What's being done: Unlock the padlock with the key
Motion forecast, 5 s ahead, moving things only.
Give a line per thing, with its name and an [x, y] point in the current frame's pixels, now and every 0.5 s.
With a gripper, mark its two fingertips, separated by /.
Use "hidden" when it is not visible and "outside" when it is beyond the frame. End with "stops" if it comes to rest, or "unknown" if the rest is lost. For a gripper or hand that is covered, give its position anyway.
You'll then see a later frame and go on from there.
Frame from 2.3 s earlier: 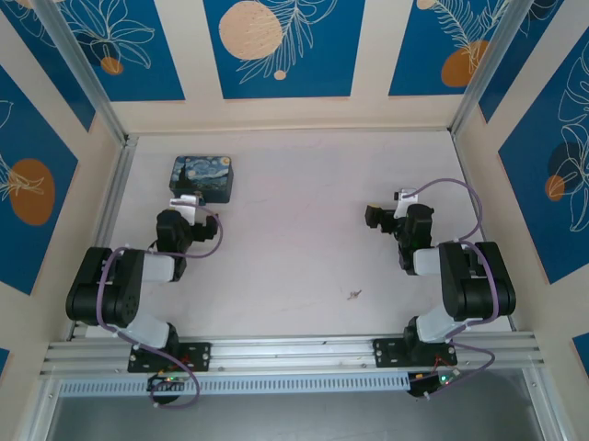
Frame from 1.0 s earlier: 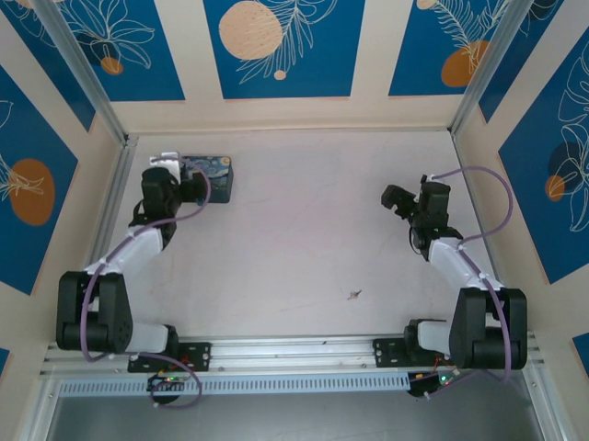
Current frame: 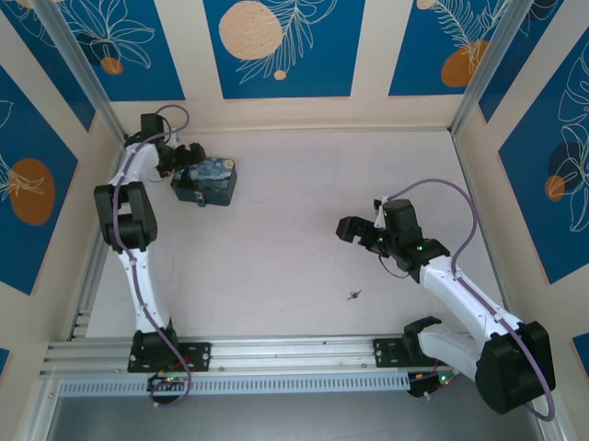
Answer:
Starry Night tin box: [204, 181] [243, 199] [281, 217] [284, 218] [291, 221] stops
small blue padlock: [202, 203] [242, 222] [283, 241] [285, 243] [289, 245] [293, 247] stops
robot's left gripper: [179, 170]/[204, 160] [238, 210]/[262, 202] [223, 209]/[249, 198] [245, 202]/[271, 193] [265, 204]/[291, 196] [264, 225]/[289, 214] [265, 227]/[289, 216] [244, 214]/[271, 203] [232, 235]/[260, 224] [236, 241]/[262, 230] [237, 241]/[263, 231]
robot's right gripper: [341, 227]/[367, 236] [333, 215]/[359, 225] [322, 205]/[345, 218] [322, 196]/[343, 212] [320, 192]/[338, 208] [315, 208]/[330, 223] [312, 199]/[326, 214] [335, 204]/[355, 221] [355, 272]/[370, 285] [354, 290]/[368, 301] [351, 291]/[363, 300]

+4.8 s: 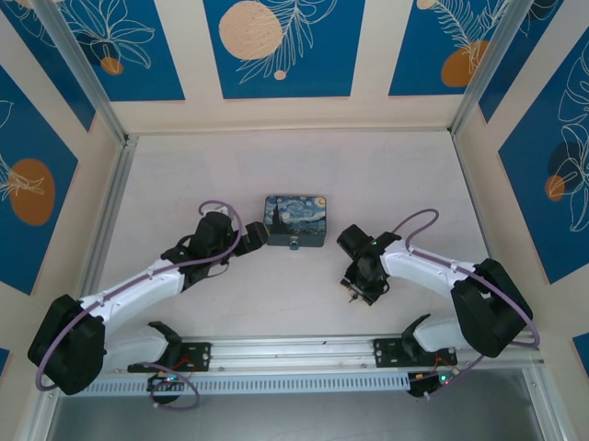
small metal keys on a ring: [354, 297] [353, 298] [352, 297] hidden [311, 224] [308, 224] [305, 227] [302, 230] [302, 231] [302, 231] [300, 222]
robot's left gripper: [236, 241]/[263, 231] [237, 241]/[263, 231] [236, 241]/[263, 231] [235, 231]/[262, 222] [268, 222]/[286, 208] [287, 202]/[300, 194] [288, 212]/[301, 203] [294, 219]/[306, 211] [296, 219]/[304, 214] [298, 221]/[305, 217] [303, 218]/[303, 218]
robot's right gripper: [351, 288]/[364, 298] [353, 294]/[358, 298] [352, 292]/[352, 292] [329, 255]/[329, 255] [315, 221]/[315, 221] [311, 222]/[311, 222] [310, 223]/[310, 223] [305, 228]/[305, 228] stops

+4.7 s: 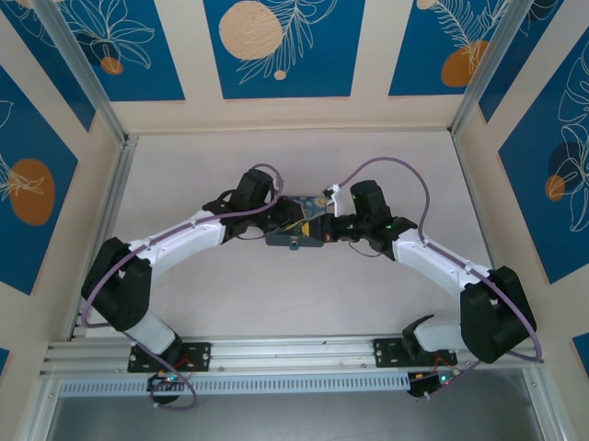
small metal keys on a ring: [302, 231] [298, 216] [294, 204] [287, 195] [281, 186] [279, 183] [281, 185] [289, 190] [300, 196] stops
robot's left gripper: [300, 220]/[304, 218] [301, 215]/[301, 215] [291, 194]/[291, 194] [273, 173]/[273, 173] [272, 170]/[272, 170] [273, 171]/[273, 171] [271, 170]/[271, 170] [261, 169]/[279, 162] [279, 180]/[295, 176] [291, 191]/[300, 188] [295, 195]/[302, 193]
robot's right gripper: [305, 229]/[305, 229] [308, 221]/[320, 222] [315, 198]/[321, 208] [298, 180]/[299, 188] [286, 174]/[286, 180] [280, 180]/[280, 184] [279, 182]/[279, 182] [294, 188]/[294, 188] [307, 195]/[307, 195] stops

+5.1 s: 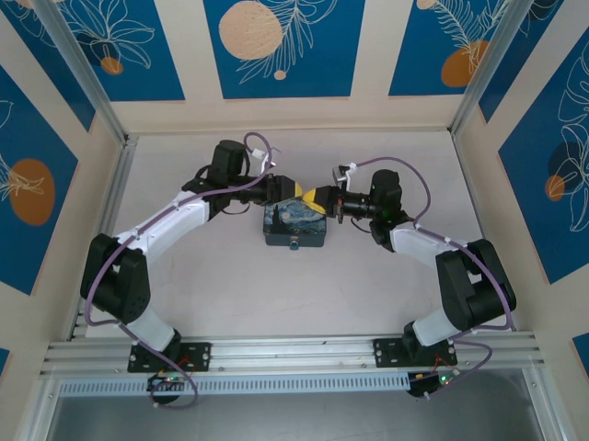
small metal keys on a ring: [301, 198] [302, 199] [303, 201] [302, 198] [299, 193] [296, 188] stops
robot's left gripper: [296, 195]/[302, 193] [298, 195]/[301, 194] [300, 194]/[300, 194] [296, 193]/[296, 193] [296, 182]/[296, 182] stops
robot's right gripper: [305, 197]/[305, 197] [305, 197]/[305, 197] [306, 197]/[306, 197] [329, 180]/[330, 190] [311, 179]/[312, 187] [313, 161]/[320, 180] [327, 179]/[340, 198] [312, 182]/[318, 195] [299, 180]/[301, 185] stops

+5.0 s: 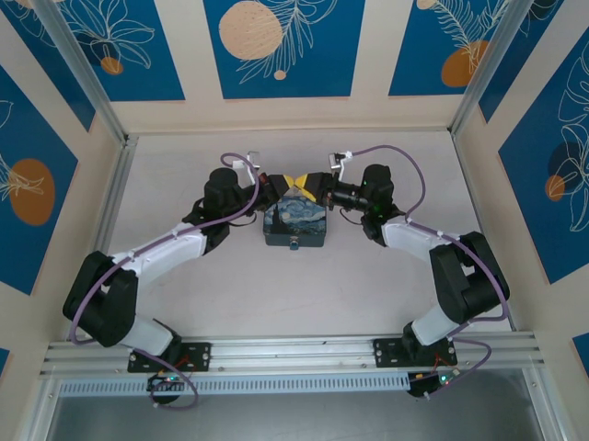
small metal keys on a ring: [296, 188] [296, 190] [297, 192] [298, 194] [304, 201] [314, 212] [322, 222] [322, 222] [317, 214] stops
robot's left gripper: [293, 182]/[293, 182] [293, 183]/[293, 183] [293, 182]/[293, 182] [293, 182]/[293, 182] [291, 184]/[294, 181] [265, 202]/[283, 193] [265, 263]/[288, 261] [281, 253]/[299, 257] [290, 247]/[306, 253] [301, 242]/[317, 246] [307, 237]/[320, 237]
robot's right gripper: [296, 181]/[297, 184] [297, 185]/[297, 188] [297, 187]/[298, 189] [300, 187]/[300, 188] [301, 188]/[301, 189] [315, 200]/[315, 200] [326, 215]/[326, 215] [325, 217]/[325, 218] [321, 207]/[321, 207] stops

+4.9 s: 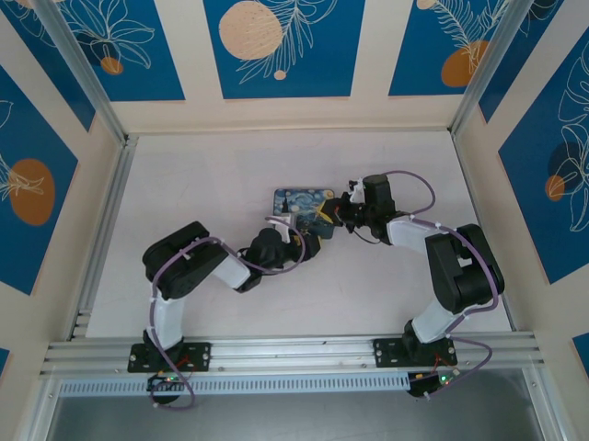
Starry Night tin box: [304, 214] [305, 212] [306, 209] [307, 209] [308, 208] [308, 207] [308, 206] stops
robot's left gripper: [306, 238]/[319, 238] [306, 236]/[319, 235] [297, 236]/[317, 239] [302, 234]/[320, 237] [309, 235]/[324, 235] [309, 233]/[323, 230] [303, 234]/[318, 229] [291, 235]/[314, 235] [299, 230]/[321, 235] [310, 228]/[329, 231] [312, 228]/[328, 227]

